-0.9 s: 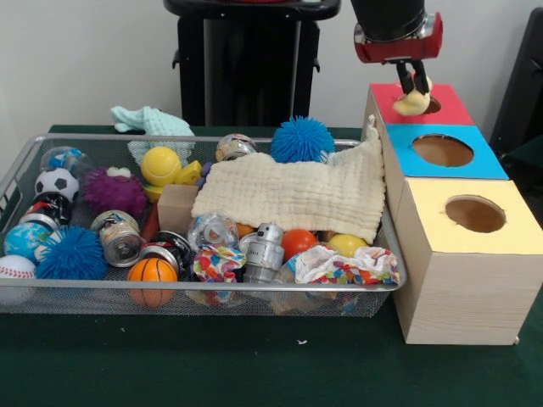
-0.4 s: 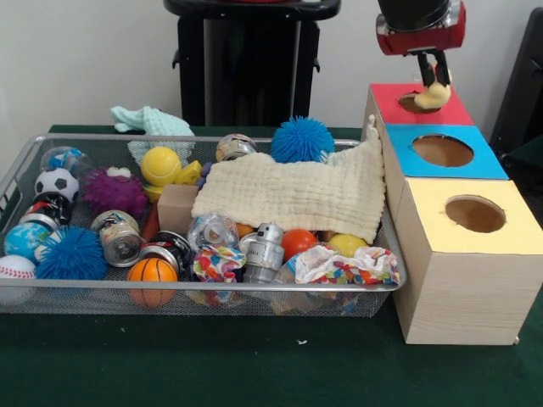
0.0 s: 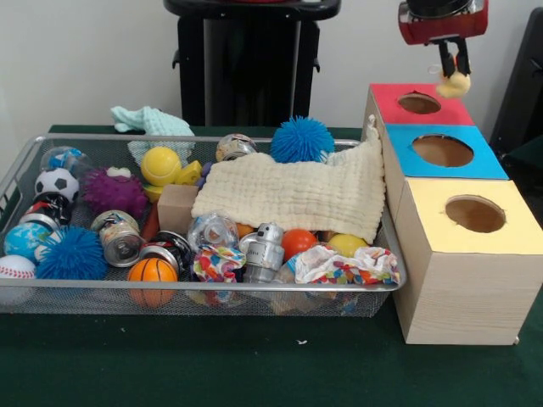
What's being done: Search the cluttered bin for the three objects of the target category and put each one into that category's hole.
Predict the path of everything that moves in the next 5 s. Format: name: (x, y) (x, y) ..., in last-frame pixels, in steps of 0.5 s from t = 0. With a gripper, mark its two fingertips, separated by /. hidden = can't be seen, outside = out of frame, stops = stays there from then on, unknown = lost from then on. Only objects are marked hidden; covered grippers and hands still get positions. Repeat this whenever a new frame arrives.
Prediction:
yellow toy duck: (454, 81) (470, 70) (447, 74) (422, 86) (419, 90) (417, 91) hidden hidden hidden hidden hidden
gripper: (445, 79)/(445, 79) (466, 67)/(466, 67) (451, 68)/(451, 68) (423, 80)/(423, 80) (419, 85)/(419, 85) (425, 85)/(402, 87) (428, 85)/(399, 87) (429, 87)/(399, 89) (399, 104)/(369, 106) (385, 117)/(353, 117) (382, 119)/(347, 119)

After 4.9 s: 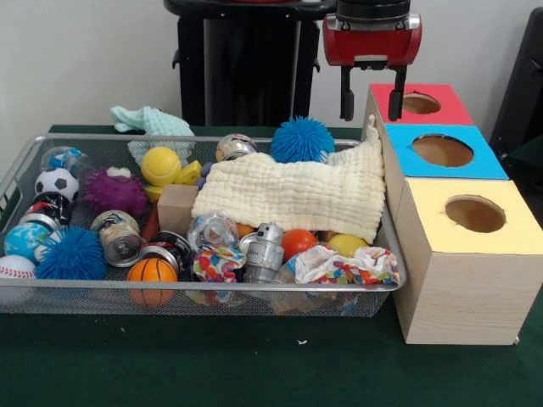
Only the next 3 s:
gripper: (382, 119)/(348, 119) (369, 120)/(335, 120) (362, 121)/(328, 120) (362, 121)/(328, 120) (362, 116)/(328, 115) (339, 154)/(303, 152) (305, 195)/(266, 192)

